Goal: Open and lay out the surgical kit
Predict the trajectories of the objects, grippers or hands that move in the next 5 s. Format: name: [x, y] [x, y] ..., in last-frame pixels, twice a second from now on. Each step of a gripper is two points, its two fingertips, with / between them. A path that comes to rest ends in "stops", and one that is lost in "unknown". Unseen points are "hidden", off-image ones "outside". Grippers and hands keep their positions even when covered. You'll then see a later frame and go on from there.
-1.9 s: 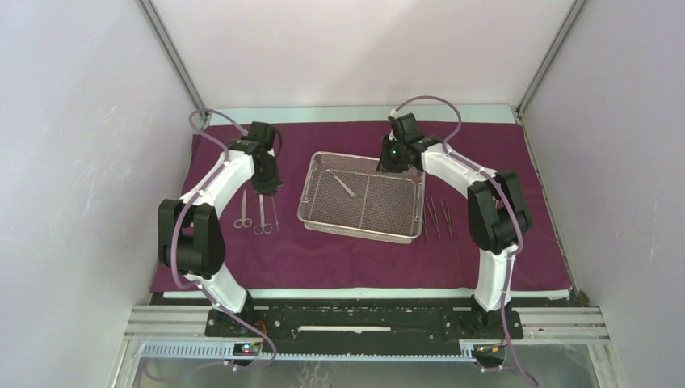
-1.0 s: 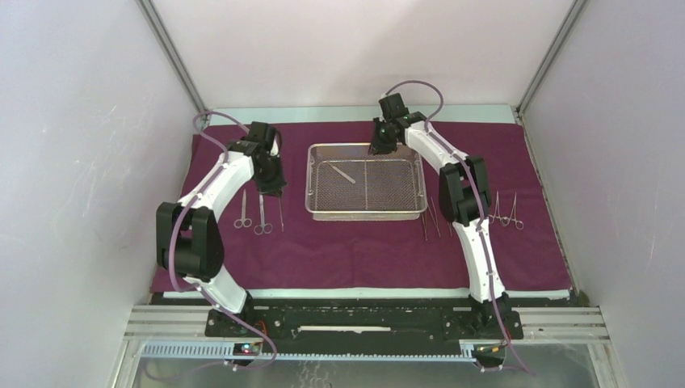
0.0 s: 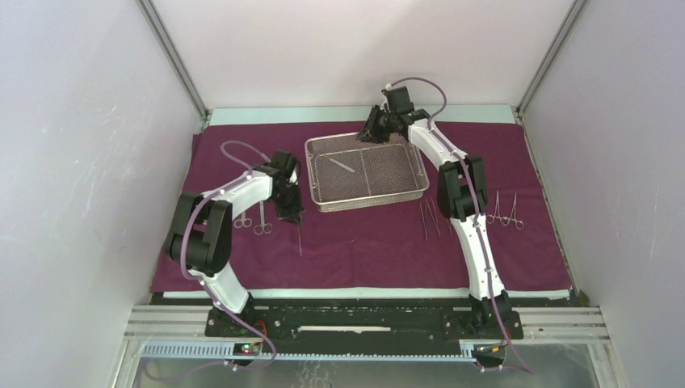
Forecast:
short steel scalpel handle: [300, 239] [294, 224] [291, 213] stops
left gripper: [295, 223]/[301, 222] [291, 208]/[296, 207] [287, 197]/[293, 196] [286, 192]/[295, 190] [290, 176]/[301, 171] [299, 179]/[307, 175] [307, 182]/[314, 180] stops
right gripper: [358, 137]/[363, 140] [364, 136]/[369, 140] [368, 141]/[373, 144] [359, 147]/[366, 149] [342, 161]/[349, 160] [341, 166]/[349, 164] [341, 169]/[349, 167] [340, 173]/[348, 170] [339, 176]/[347, 173] [342, 174]/[349, 172] [346, 173]/[352, 170]

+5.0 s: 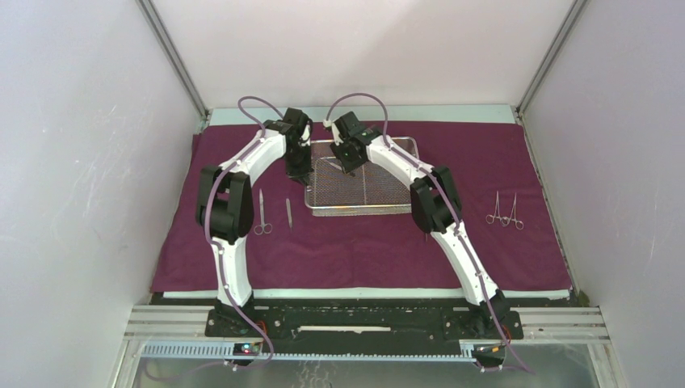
left gripper: [303, 185]/[309, 183] [304, 170]/[312, 167] [305, 155]/[314, 151] [313, 153]/[324, 148] [323, 153]/[334, 146] [318, 147]/[329, 139] [310, 137]/[321, 129] [306, 134]/[317, 125] [307, 135]/[318, 126] stops

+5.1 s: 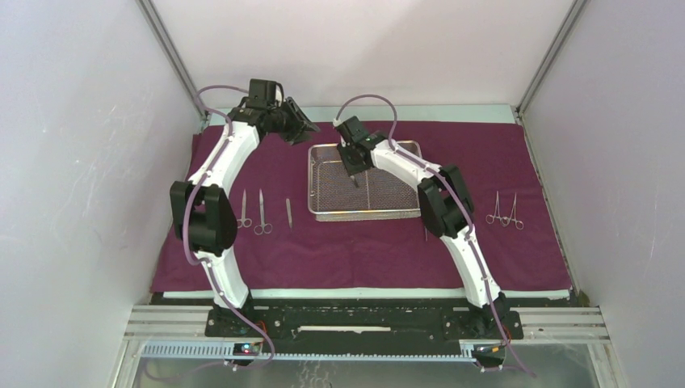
long steel scalpel handle: [351, 175] [351, 175] [351, 175] [351, 175] [351, 174] [350, 174] [350, 174] [349, 172] [351, 165] [328, 158] [295, 171]
left gripper: [308, 138]/[320, 131] [312, 141]/[323, 134] [328, 156]/[338, 148] [340, 167]/[349, 160] [341, 168]/[350, 162] [343, 171]/[349, 166] [345, 171]/[350, 168] [345, 171]/[349, 168] [346, 163]/[351, 160] [323, 153]/[327, 149] [289, 162]/[294, 159]
right gripper: [349, 176]/[356, 174] [350, 180]/[358, 178] [351, 178]/[358, 177] [352, 177]/[358, 177] [352, 176]/[358, 177] [352, 176]/[358, 177] [352, 176]/[358, 179] [352, 176]/[358, 179] [353, 171]/[359, 174] [357, 163]/[368, 168] [366, 156]/[381, 162]

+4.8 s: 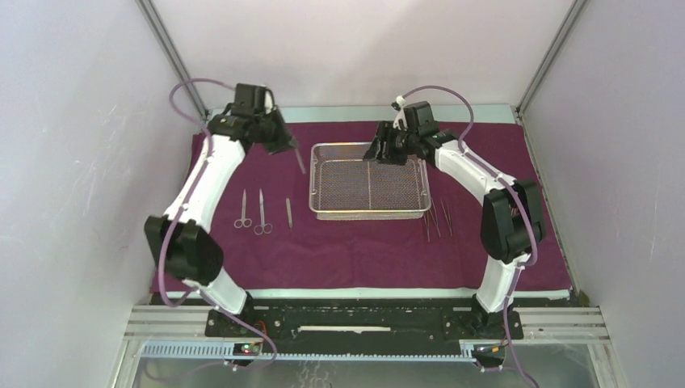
wire mesh metal tray: [369, 181] [369, 181] [369, 181] [369, 181] [369, 180] [366, 173] [363, 166] [357, 156] stops
long steel scalpel handle: [299, 156] [287, 200] [296, 214] stops
left gripper: [292, 148]/[296, 144] [283, 193]/[288, 190] [291, 206]/[296, 203] [291, 199]/[299, 196] [287, 187]/[299, 180] [293, 174]/[293, 152] [299, 163]/[288, 127] [301, 162]/[287, 126] [297, 163]/[281, 126] [291, 164]/[273, 127] [285, 166]/[264, 128]
right gripper: [363, 158]/[378, 163] [372, 153]/[386, 159] [371, 158]/[386, 163] [367, 182]/[379, 185] [360, 214]/[369, 217] [354, 214]/[362, 215] [346, 212]/[354, 211] [330, 198]/[337, 197] [349, 186]/[356, 191] [380, 174]/[386, 187] [411, 163]/[416, 182]

